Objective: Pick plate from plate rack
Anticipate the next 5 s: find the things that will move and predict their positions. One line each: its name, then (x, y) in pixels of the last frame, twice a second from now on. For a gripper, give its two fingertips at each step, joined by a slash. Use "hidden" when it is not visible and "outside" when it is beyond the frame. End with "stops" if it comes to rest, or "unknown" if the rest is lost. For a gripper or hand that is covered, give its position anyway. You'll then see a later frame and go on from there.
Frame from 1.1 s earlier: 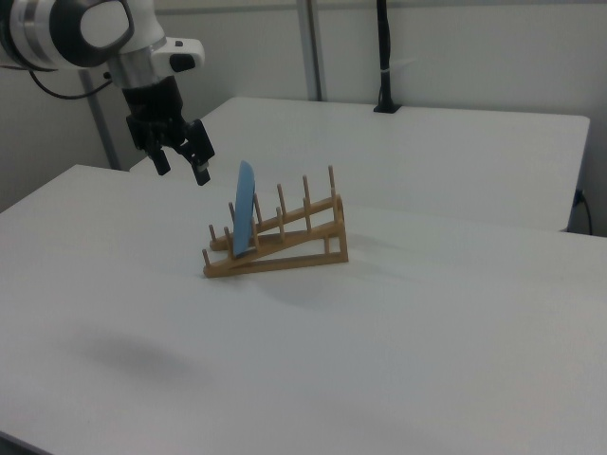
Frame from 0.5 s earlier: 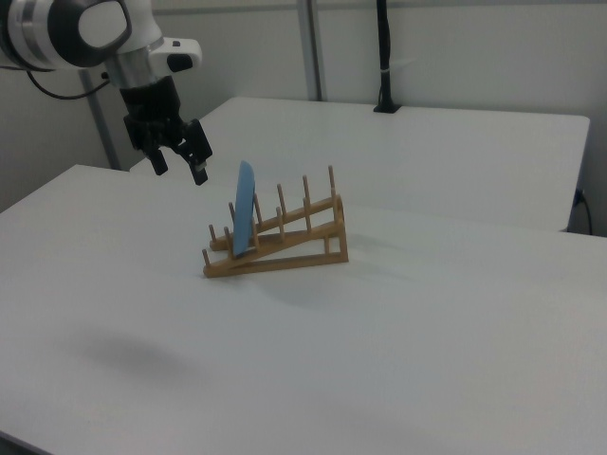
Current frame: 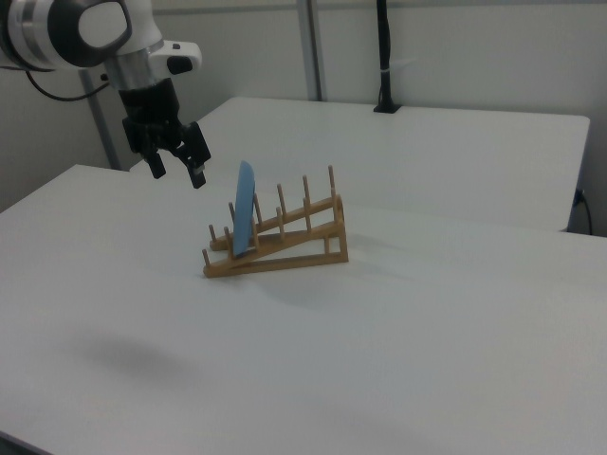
blue plate: (244, 209) (244, 209) (244, 209) (243, 207) (240, 203) (238, 198) (241, 188) (240, 201) (233, 253) (239, 294) (249, 331)
gripper: (200, 185)/(163, 177) (217, 179)/(172, 178) (258, 159)/(215, 161) (260, 179)/(224, 181) (253, 193)/(231, 193) (246, 193)/(243, 193) (255, 169)/(252, 170) (250, 178)/(246, 179) (266, 234)/(261, 234) (281, 324)/(277, 323) (296, 348)/(291, 346)

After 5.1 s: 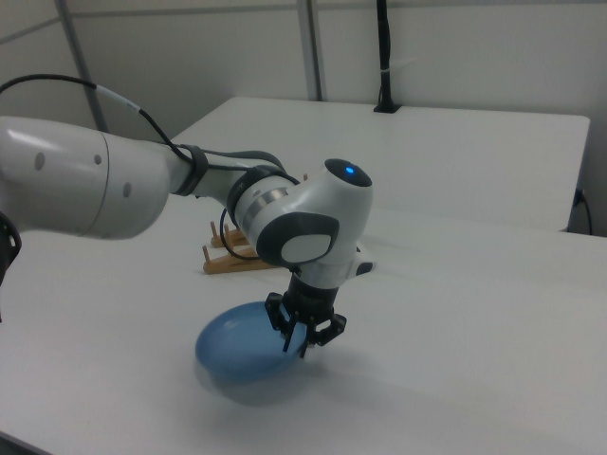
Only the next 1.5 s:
gripper: (300, 353)/(290, 350) (329, 338)/(283, 321) (288, 227)/(247, 204) (237, 198)/(204, 180)

